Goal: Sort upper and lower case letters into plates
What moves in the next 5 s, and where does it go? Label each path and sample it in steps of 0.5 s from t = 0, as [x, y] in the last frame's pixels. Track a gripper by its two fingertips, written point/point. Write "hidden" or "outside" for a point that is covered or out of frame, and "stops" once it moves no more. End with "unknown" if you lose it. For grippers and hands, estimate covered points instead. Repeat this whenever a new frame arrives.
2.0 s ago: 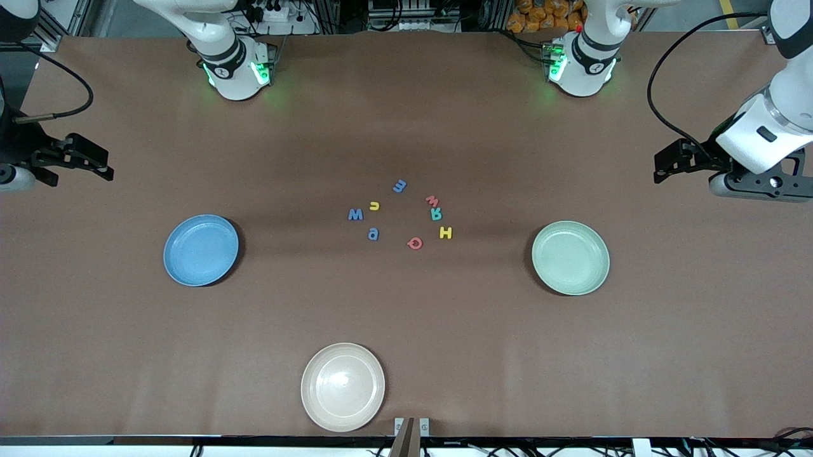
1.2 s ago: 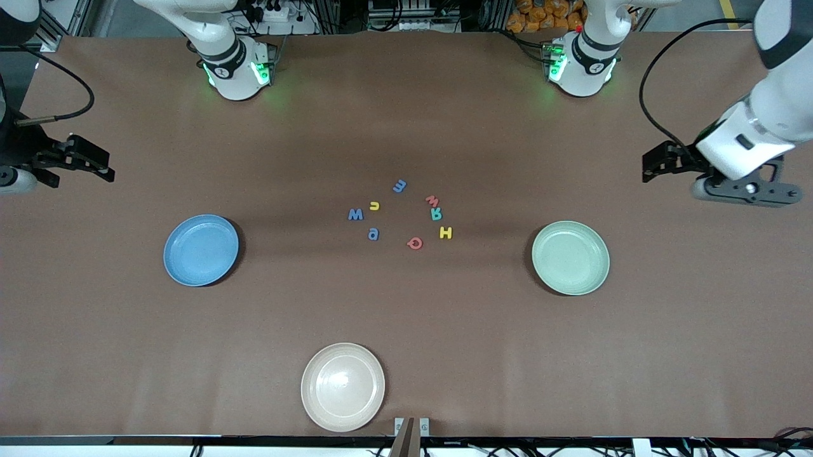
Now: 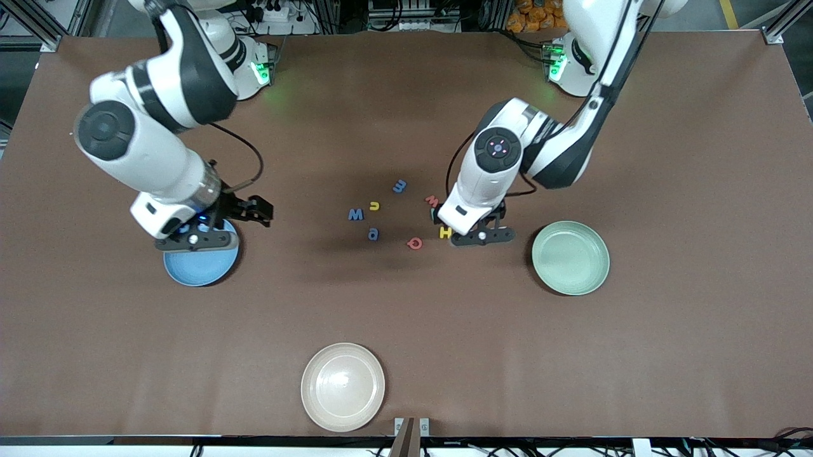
robot's left gripper: [446, 225]/[483, 221] [432, 242]/[466, 243] [429, 243]/[462, 245] [430, 236]/[460, 237] [436, 234]/[456, 235] [439, 233]/[453, 234] [448, 226]/[462, 226] [484, 234]/[499, 237] [544, 248]/[558, 251] stops
robot's right gripper: [223, 225]/[265, 223] [260, 238]/[299, 236] [310, 234]/[345, 238] [350, 233]/[378, 237] [360, 237]/[386, 239] [360, 233]/[383, 234] [365, 235]/[382, 235] [360, 238]/[370, 239] [292, 235]/[303, 235] [207, 240]/[218, 238] [180, 246]/[190, 244]

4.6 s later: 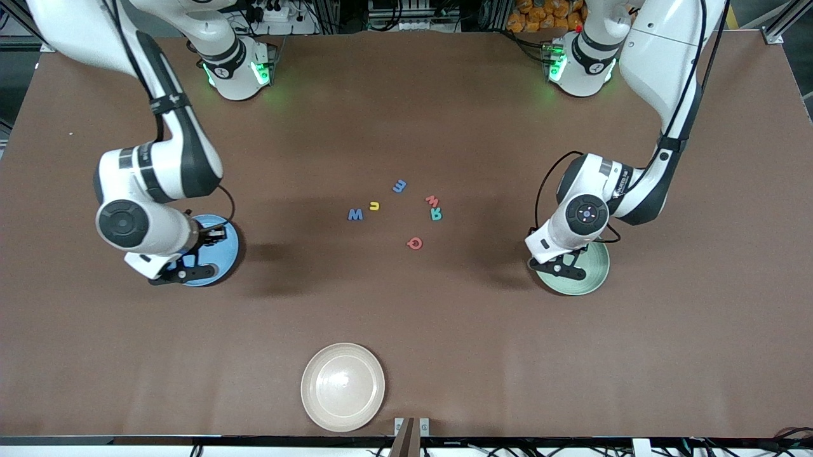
robot's left gripper: [544, 244]/[558, 247] [542, 244]/[560, 248] [518, 240]/[552, 243] [469, 226]/[503, 222] [431, 215]/[464, 209] [425, 221]/[457, 216] [424, 219]/[451, 216] [430, 220]/[440, 218] [430, 220]/[440, 219] [432, 222]/[442, 221] [436, 228]/[446, 227]
robot's right gripper: [201, 241]/[213, 239] [181, 246]/[191, 244] [177, 251]/[206, 242] [161, 251]/[200, 242] [118, 226]/[163, 219] [75, 204]/[123, 201] [74, 205]/[121, 202] [79, 208]/[126, 205] [82, 209]/[129, 205] [101, 212]/[147, 207] [134, 213]/[178, 208]

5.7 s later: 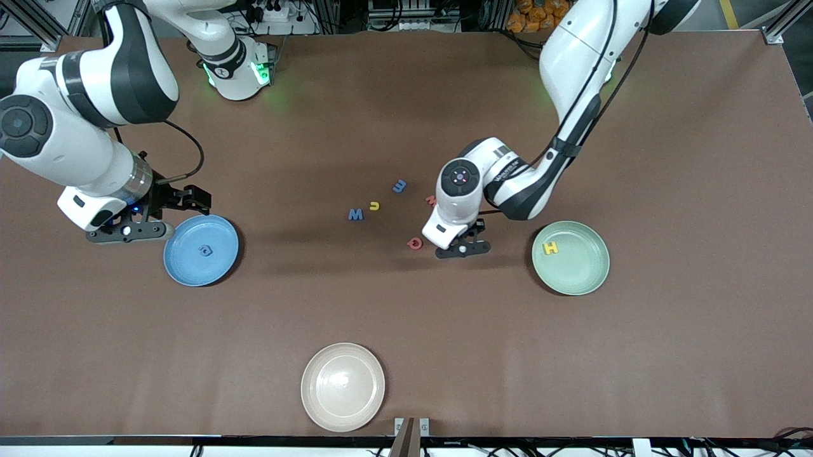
robot's left gripper: [449, 240]/[460, 238] [472, 249]/[482, 248] [492, 251]/[502, 251] [523, 253]/[534, 254] [554, 253]/[565, 255] [554, 252]/[576, 256] [545, 250]/[580, 256] [529, 248]/[564, 250] [503, 243]/[538, 240] [459, 224]/[493, 218] [423, 198]/[454, 187]
robot's right gripper: [162, 214]/[206, 211] [199, 205]/[242, 205] [290, 206]/[328, 204] [341, 209]/[375, 210] [353, 210]/[381, 212] [363, 208]/[386, 210] [365, 207]/[386, 208] [371, 207]/[384, 208] [363, 208]/[372, 209] [310, 210]/[320, 211] [231, 222]/[242, 221]

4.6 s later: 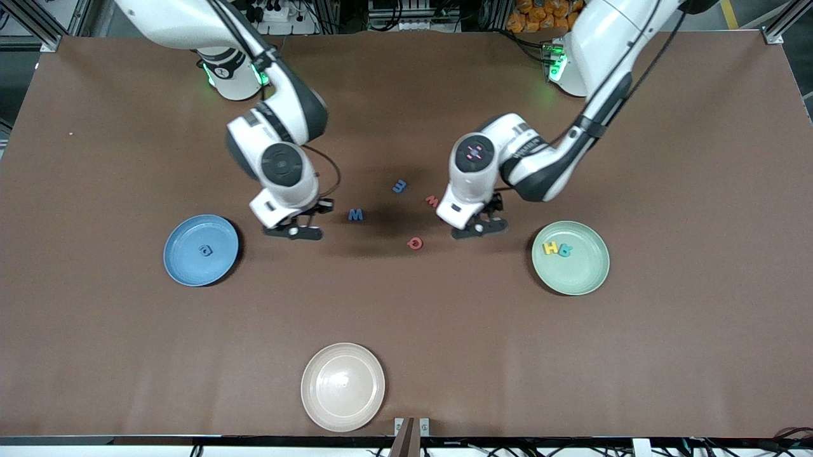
robot's left gripper: [453, 221]/[486, 214] [423, 197]/[454, 186] [418, 200]/[448, 189] [410, 200]/[439, 186] [375, 203]/[408, 201] [353, 211]/[385, 223] [346, 216]/[375, 226] [342, 216]/[373, 222] [343, 215]/[369, 218] [346, 217]/[361, 219] [347, 218]/[361, 220]
robot's right gripper: [301, 210]/[311, 211] [224, 223]/[235, 222] [191, 231]/[201, 228] [178, 237]/[201, 227] [175, 239]/[201, 228] [152, 238]/[182, 227] [114, 229]/[158, 216] stops

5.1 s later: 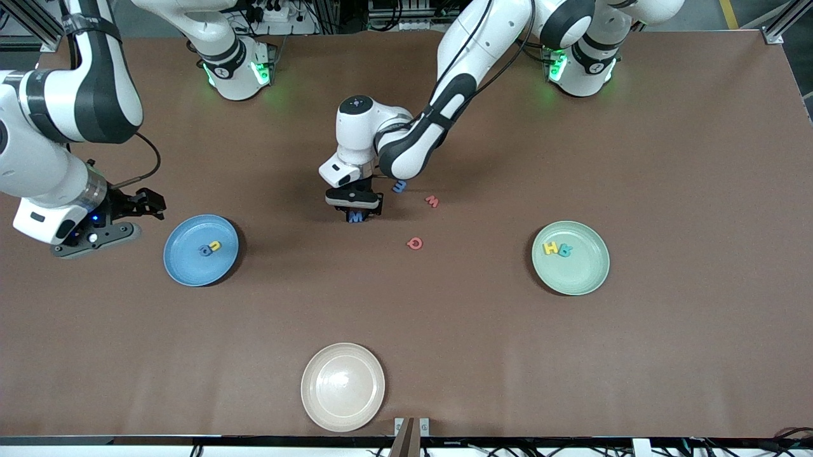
robot's left gripper: [347, 219]/[362, 220] [346, 219]/[361, 219] [384, 250]/[400, 251] [451, 263]/[467, 265] [512, 247]/[528, 250] [560, 252]/[575, 258] [571, 264]/[586, 270] [568, 269]/[582, 276] [558, 266]/[576, 274] [542, 261]/[565, 269] [495, 242]/[526, 247]
robot's right gripper: [115, 230]/[160, 216] [140, 219]/[184, 209] [203, 203]/[246, 200] [272, 188]/[313, 192] [358, 179]/[394, 190] [378, 181]/[410, 191] [381, 183]/[402, 191] [385, 183]/[403, 193] [394, 186]/[403, 191] [378, 195]/[387, 199] [290, 203]/[301, 205]

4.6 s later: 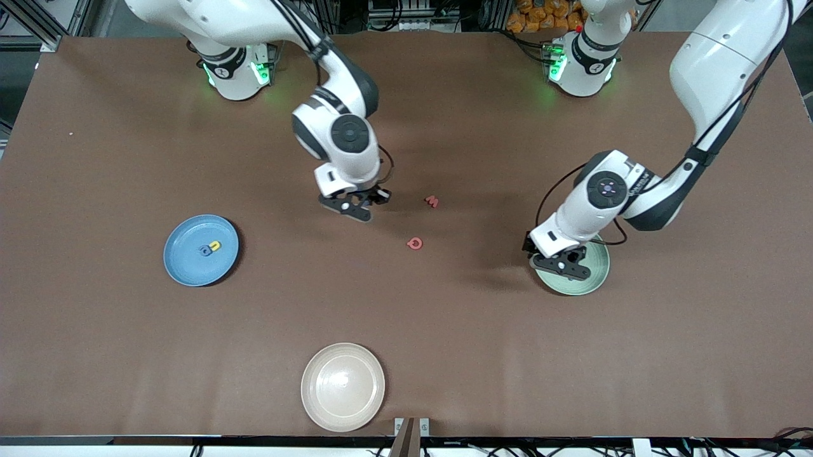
robot's left gripper: [530, 257]/[555, 263] [482, 236]/[516, 241] [440, 215]/[473, 221] [425, 218]/[457, 225] [398, 225]/[428, 234] [393, 233]/[424, 243] [405, 244]/[435, 255] [403, 241]/[424, 250] [406, 243]/[420, 249] [413, 247]/[426, 252] [424, 246]/[436, 250]
robot's right gripper: [361, 198]/[370, 201] [254, 212]/[266, 213] [198, 237]/[209, 235] [189, 244]/[201, 240] [178, 247]/[202, 238] [142, 226]/[171, 218] [88, 196]/[127, 190] [75, 190]/[123, 186] [80, 187]/[129, 182] [79, 187]/[128, 182] [134, 186]/[181, 184]

